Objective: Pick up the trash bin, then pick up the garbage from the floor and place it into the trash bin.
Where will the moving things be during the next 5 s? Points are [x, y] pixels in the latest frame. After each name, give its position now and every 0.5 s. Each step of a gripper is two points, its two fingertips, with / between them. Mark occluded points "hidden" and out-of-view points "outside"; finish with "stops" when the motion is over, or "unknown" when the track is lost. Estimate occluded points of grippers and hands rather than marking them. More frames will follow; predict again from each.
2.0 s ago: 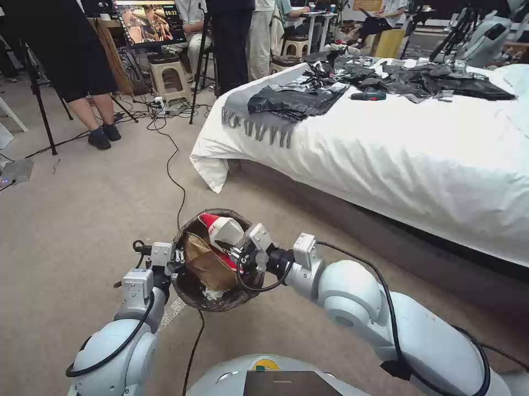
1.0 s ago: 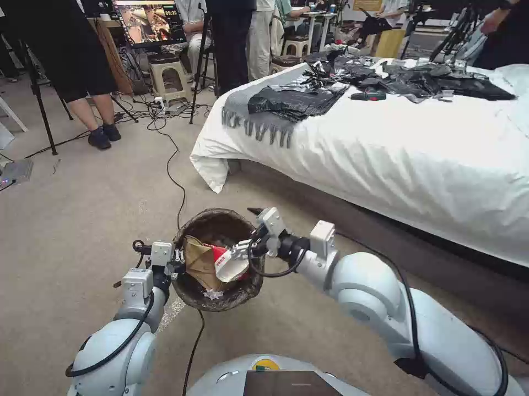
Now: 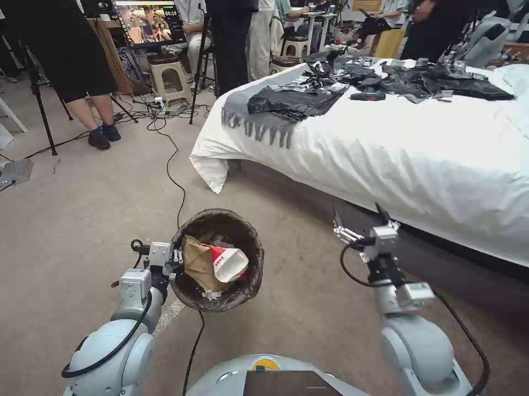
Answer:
robot's right gripper: [376, 204]/[336, 209] [404, 228]/[360, 227] [402, 225]/[358, 224] [397, 227]/[354, 226] stops

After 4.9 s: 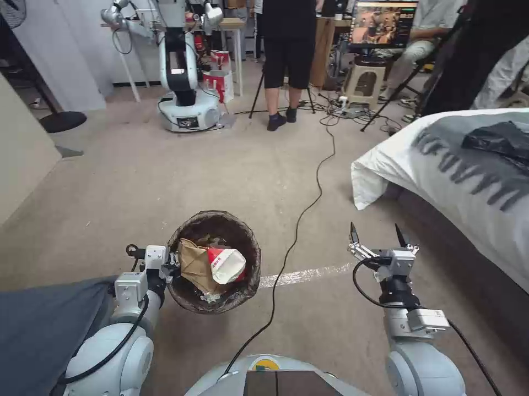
trash bin with dark liner: [213, 262] [215, 261] [218, 263] [221, 270] [220, 275] [220, 281] [219, 287] stops
red and white paper carton: [226, 266] [228, 264] [230, 266] [234, 272] [234, 276] [233, 282] [232, 287] [232, 289] [235, 285] stops
brown paper bag: [201, 266] [202, 265] [205, 268] [210, 275] [211, 281] [211, 288] [211, 295] [212, 298] [214, 297] stops
robot's left gripper: [177, 241]/[178, 241] [177, 240]/[178, 240] [180, 239]/[181, 239] [187, 245]/[188, 245] [188, 257]/[188, 257] [186, 266]/[187, 266] [186, 271]/[187, 271] [189, 274]/[190, 274] [191, 276]/[192, 276] stops

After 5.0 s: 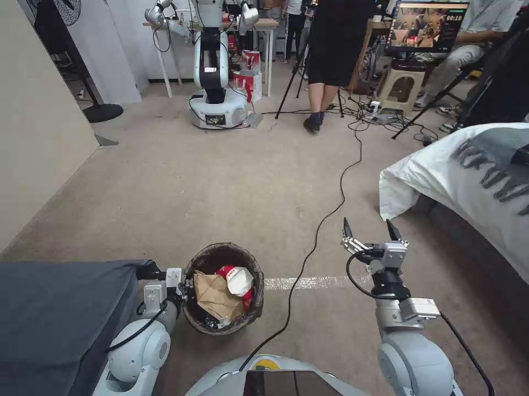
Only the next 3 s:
red and white paper carton: [237, 282] [236, 270] [234, 276] stops
brown paper bag: [217, 296] [216, 280] [217, 285] stops
robot's left gripper: [194, 277]/[195, 277] [185, 276]/[202, 275] [176, 275]/[207, 273] [169, 258]/[203, 255] [148, 224]/[189, 225] [144, 234]/[187, 235] [144, 234]/[187, 235]
robot's right gripper: [387, 222]/[346, 220] [386, 222]/[346, 221] [385, 223]/[345, 221] [387, 223]/[347, 221] [392, 234]/[351, 230] [397, 239]/[354, 235] [397, 239]/[354, 235]

